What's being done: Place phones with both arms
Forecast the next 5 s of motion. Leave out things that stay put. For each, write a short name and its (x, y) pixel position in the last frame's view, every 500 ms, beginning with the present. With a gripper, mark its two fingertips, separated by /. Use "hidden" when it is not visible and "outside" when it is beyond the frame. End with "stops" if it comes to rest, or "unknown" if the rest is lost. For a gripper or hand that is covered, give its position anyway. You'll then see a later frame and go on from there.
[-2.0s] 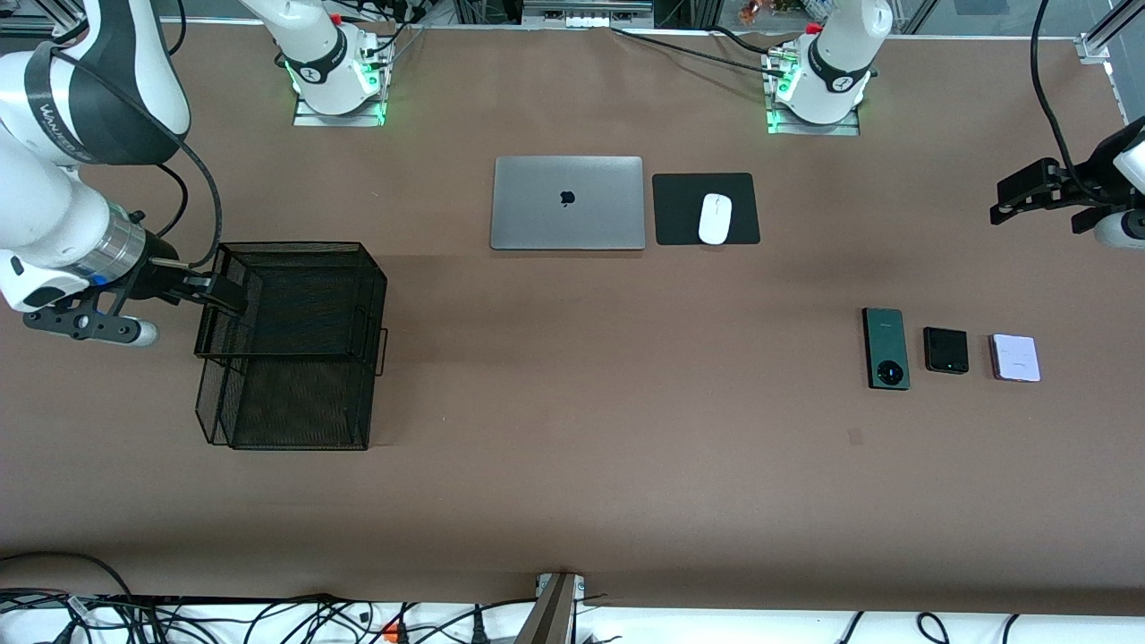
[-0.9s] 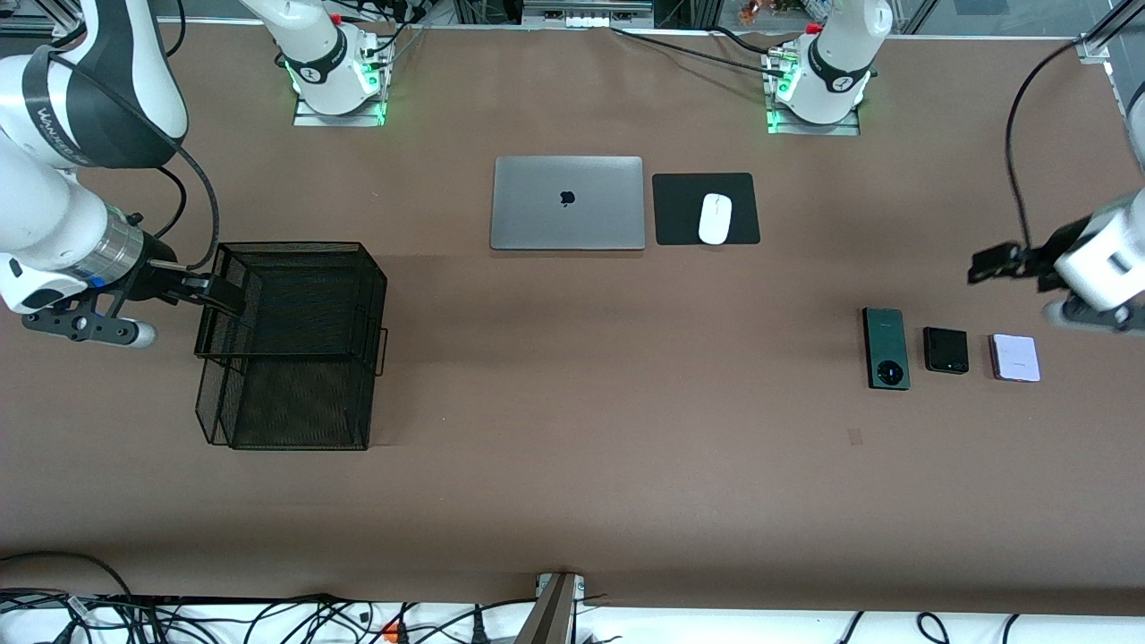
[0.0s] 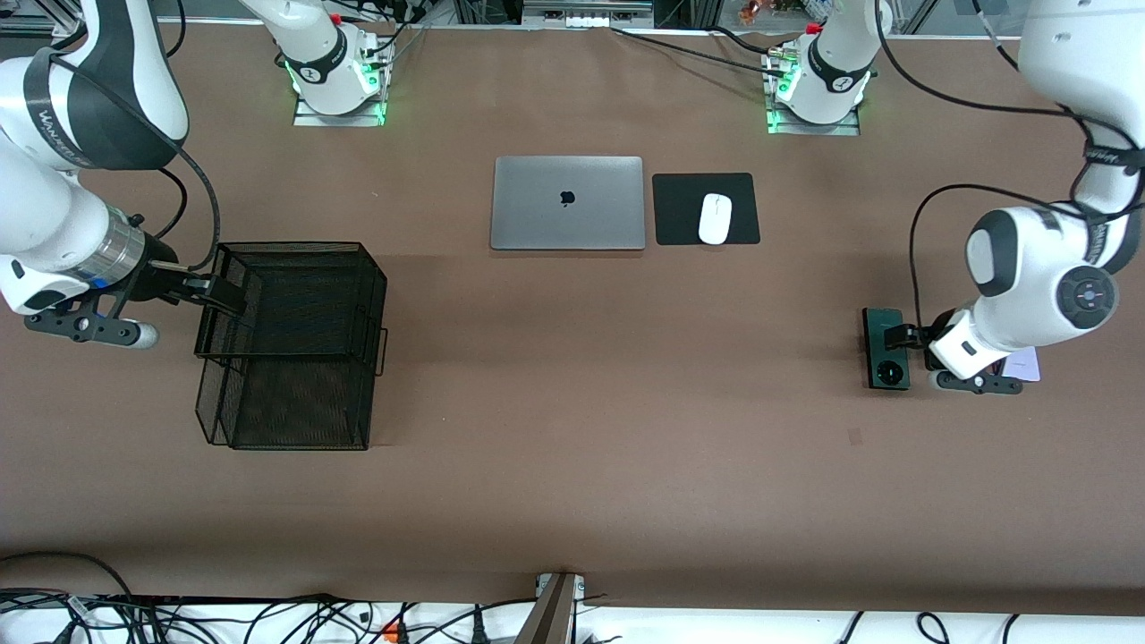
dark green smartphone: (886, 349) (886, 349) (886, 349) (885, 349) (884, 350) (893, 361) (825, 374) (685, 362) (573, 345) (540, 342) (538, 342)
robot's left gripper: (889, 345)/(939, 349) (875, 348)/(921, 349) (867, 350)/(912, 349) (859, 351)/(903, 348) (864, 352)/(900, 350) (871, 360)/(909, 357) (827, 381)/(866, 380) (654, 359)/(696, 357) (541, 338)/(579, 336) (518, 339)/(556, 336) (520, 356)/(566, 349)

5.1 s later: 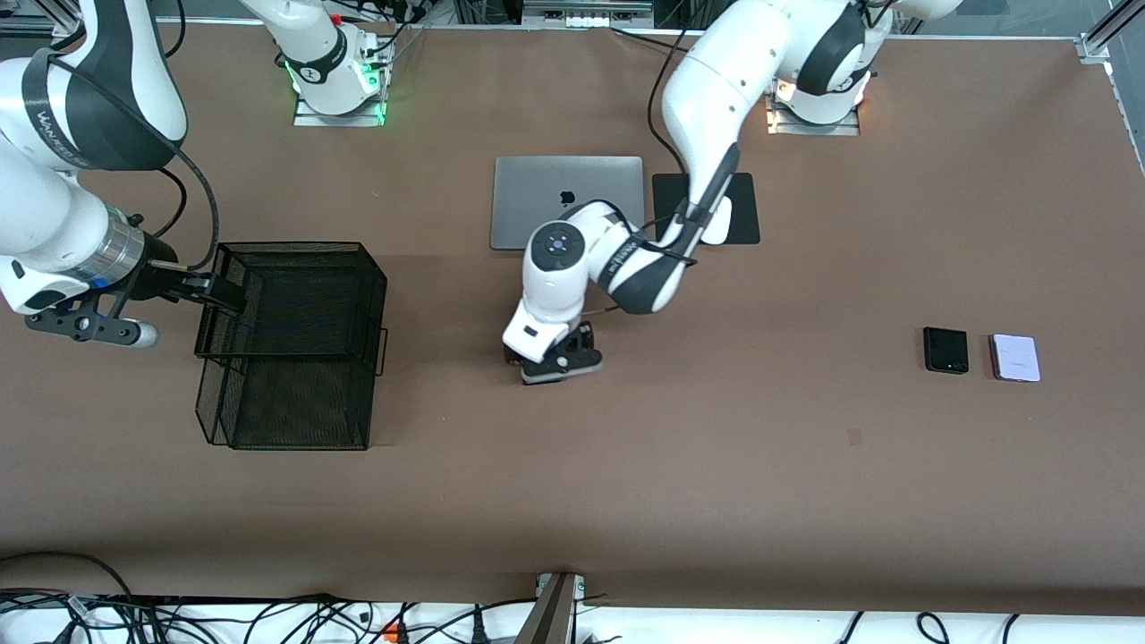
dark green smartphone: (538, 342) (538, 342) (538, 342) (538, 342) (538, 342) (538, 342) (538, 342) (539, 343) (493, 342) (373, 334) (254, 327)
black folded flip phone: (945, 351) (945, 351) (945, 351) hidden (945, 351) (945, 351) (945, 351) (945, 351) (933, 355) (902, 367) (872, 379)
robot's left gripper: (523, 362)/(569, 354) (593, 370)/(645, 359) (719, 349)/(772, 349) (844, 350)/(897, 360) (930, 354)/(981, 362) (935, 351)/(983, 354) (925, 349)/(971, 351) (921, 349)/(967, 351) (921, 355)/(961, 357) (918, 357)/(957, 359) (861, 385)/(901, 386)
robot's right gripper: (180, 298)/(239, 309) (196, 298)/(254, 308) (371, 298)/(429, 309) (520, 327)/(571, 335) (517, 344)/(566, 342) (516, 345)/(562, 341) (514, 347)/(560, 341) (516, 350)/(560, 343) (518, 354)/(555, 348) (412, 361)/(459, 361) (227, 339)/(278, 336)

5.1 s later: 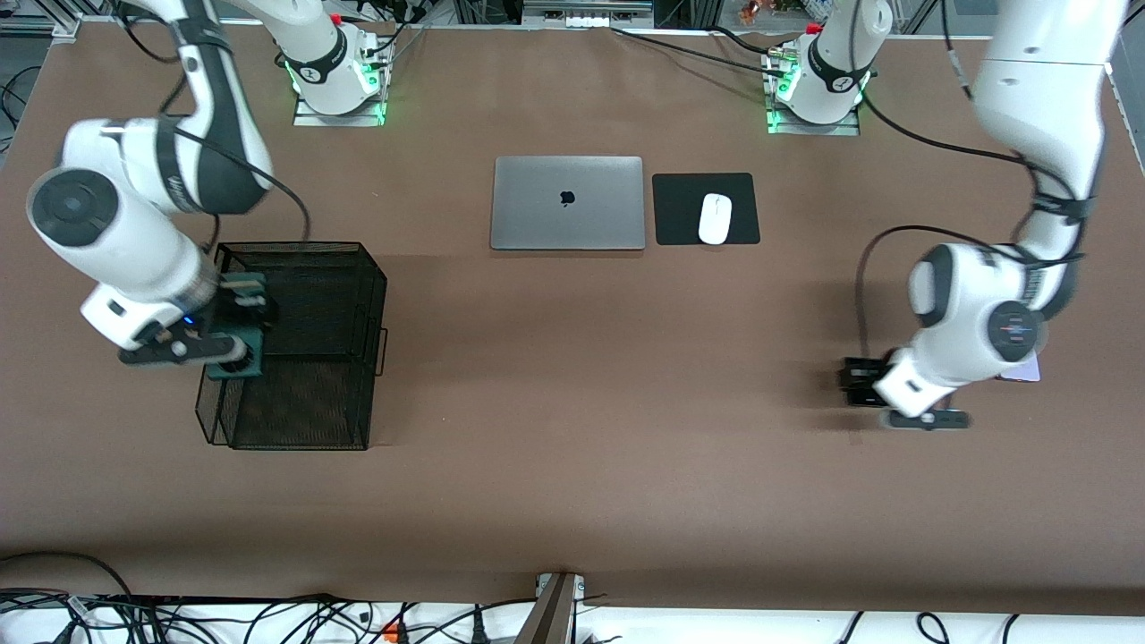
dark green smartphone: (238, 326) (238, 286) (248, 289) stops
black folded flip phone: (868, 381) (696, 367) (587, 355) (553, 349) stops
robot's left gripper: (843, 385)/(884, 386) (675, 372)/(715, 367) (567, 360)/(607, 357) (532, 352)/(570, 348) (531, 361)/(577, 355) (600, 377)/(650, 366) (728, 376)/(780, 371) (876, 372)/(931, 378) (963, 353)/(1018, 362) (1008, 343)/(1059, 347) (992, 352)/(1040, 357)
robot's right gripper: (214, 332)/(265, 328) (217, 288)/(261, 286) (228, 294)/(271, 293) (222, 296)/(274, 295) (197, 300)/(255, 297) (274, 309)/(334, 307) (460, 323)/(514, 318) (522, 347)/(569, 343) (527, 347)/(574, 342) stops

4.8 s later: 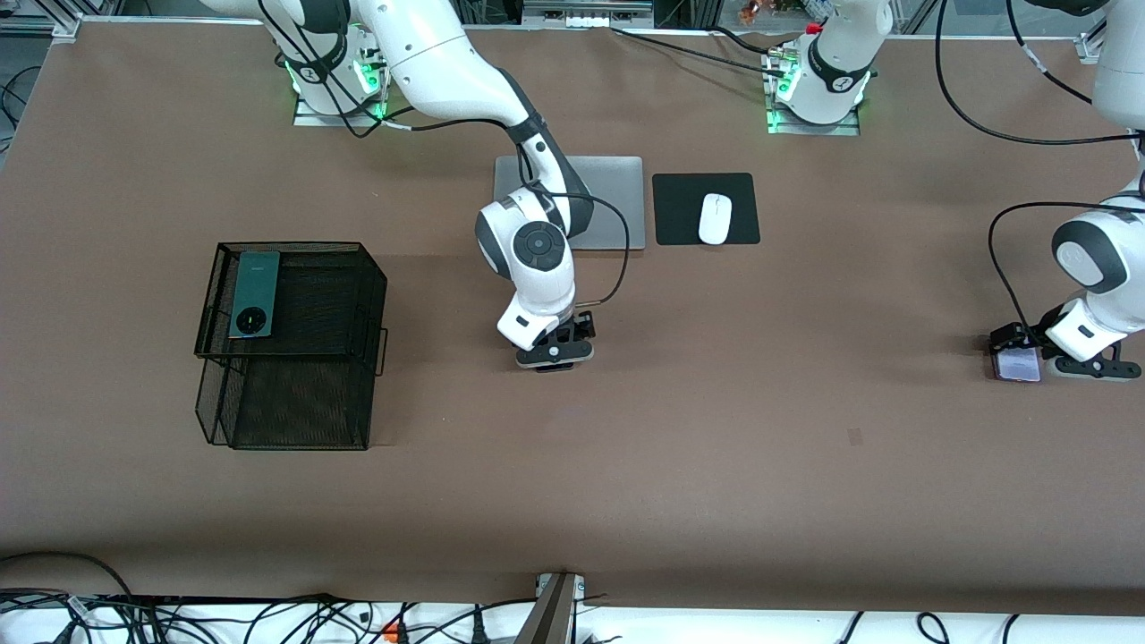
black folded flip phone: (553, 349) (555, 351) (433, 337) (313, 322) (293, 311) (303, 310) stops
lilac folded flip phone: (1014, 358) (1014, 358) (1015, 358) (1015, 358) (1015, 358) (998, 364) (951, 382) (863, 388) (708, 363) hidden (555, 336)
robot's left gripper: (995, 351)/(1043, 355) (996, 356)/(1045, 360) (995, 360)/(1043, 364) (992, 364)/(1039, 367) (990, 365)/(1035, 368) (995, 369)/(1036, 371) (959, 386)/(998, 390) (836, 399)/(875, 400) (673, 371)/(714, 365) (584, 362)/(623, 353) (542, 355)/(582, 349)
robot's right gripper: (532, 349)/(577, 343) (536, 351)/(573, 346) (451, 351)/(497, 350) (277, 313)/(326, 313) (279, 298)/(321, 298) (286, 307)/(327, 309) (285, 308)/(334, 310) (230, 297)/(284, 301) (191, 300)/(250, 305) stops

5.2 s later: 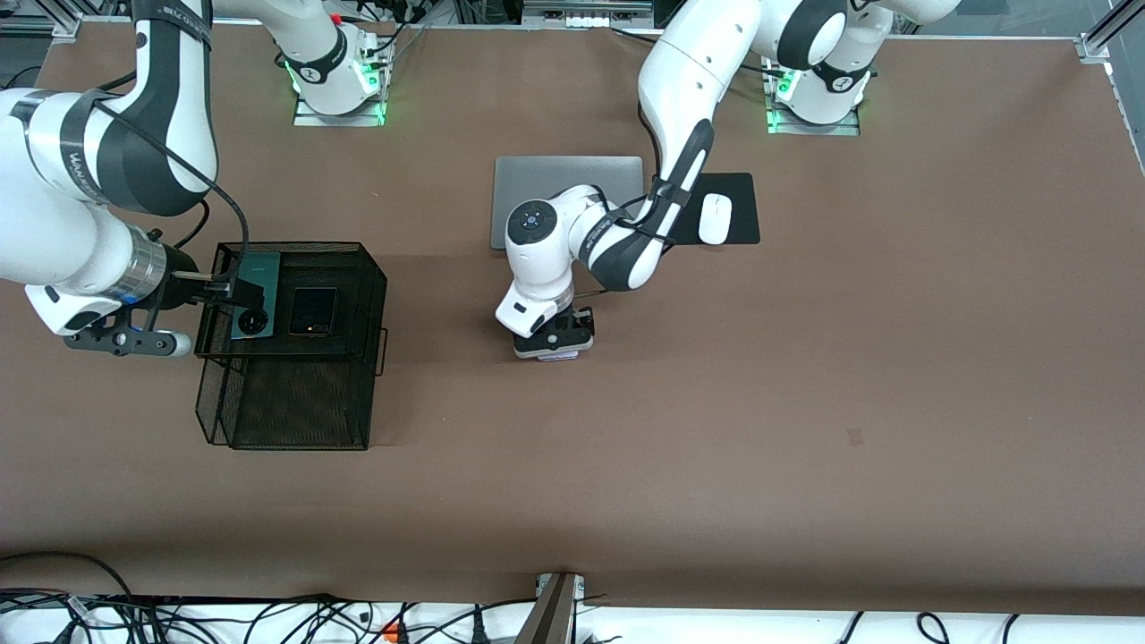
lilac folded flip phone: (555, 336) (555, 336) (555, 336) (555, 336) (555, 336) (555, 336) (555, 336) (555, 336) (555, 336) (544, 341) (460, 358)
robot's left gripper: (537, 349)/(576, 343) (531, 347)/(576, 341) (576, 378)/(626, 366) (734, 373)/(793, 363) (922, 307)/(993, 311) (1016, 201)/(1094, 218) (1002, 169)/(1080, 187) (1004, 176)/(1081, 191) (986, 173)/(1062, 191) (962, 188)/(1035, 208) (968, 192)/(1041, 211)
robot's right gripper: (198, 299)/(257, 304) (199, 298)/(258, 304) (222, 298)/(281, 301) (378, 296)/(435, 299) (505, 329)/(555, 327) (525, 343)/(572, 340) (534, 343)/(580, 339) (534, 343)/(579, 339) (534, 343)/(577, 340) (531, 347)/(570, 343) (375, 362)/(426, 362)

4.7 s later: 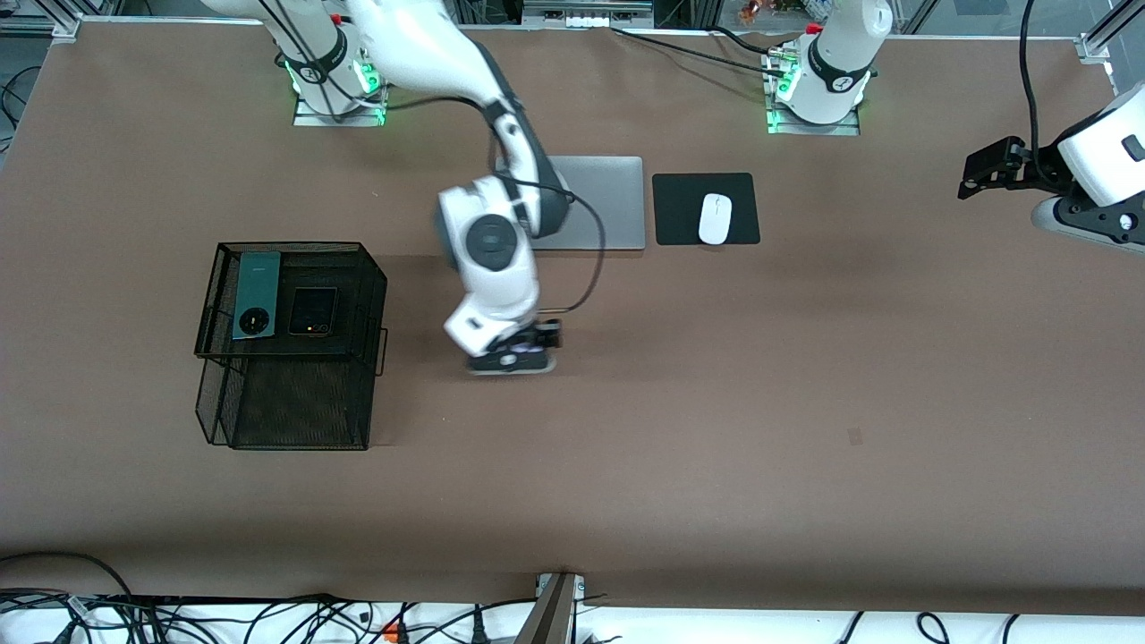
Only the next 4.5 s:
lilac folded flip phone: (524, 349) (420, 364) (316, 379) (288, 393) stops
robot's left gripper: (963, 192)/(1035, 211) (969, 193)/(1041, 211) (977, 215)/(1053, 233) (980, 216)/(1056, 234) (993, 218)/(1070, 233) (1002, 219)/(1080, 233) stops
robot's right gripper: (493, 353)/(537, 352) (310, 363)/(363, 364) (243, 381)/(291, 381) (267, 396)/(311, 397) (263, 392)/(305, 393) (259, 389)/(305, 391) (187, 334)/(239, 336) (160, 298)/(216, 300) (157, 297)/(216, 302) (122, 291)/(190, 294)

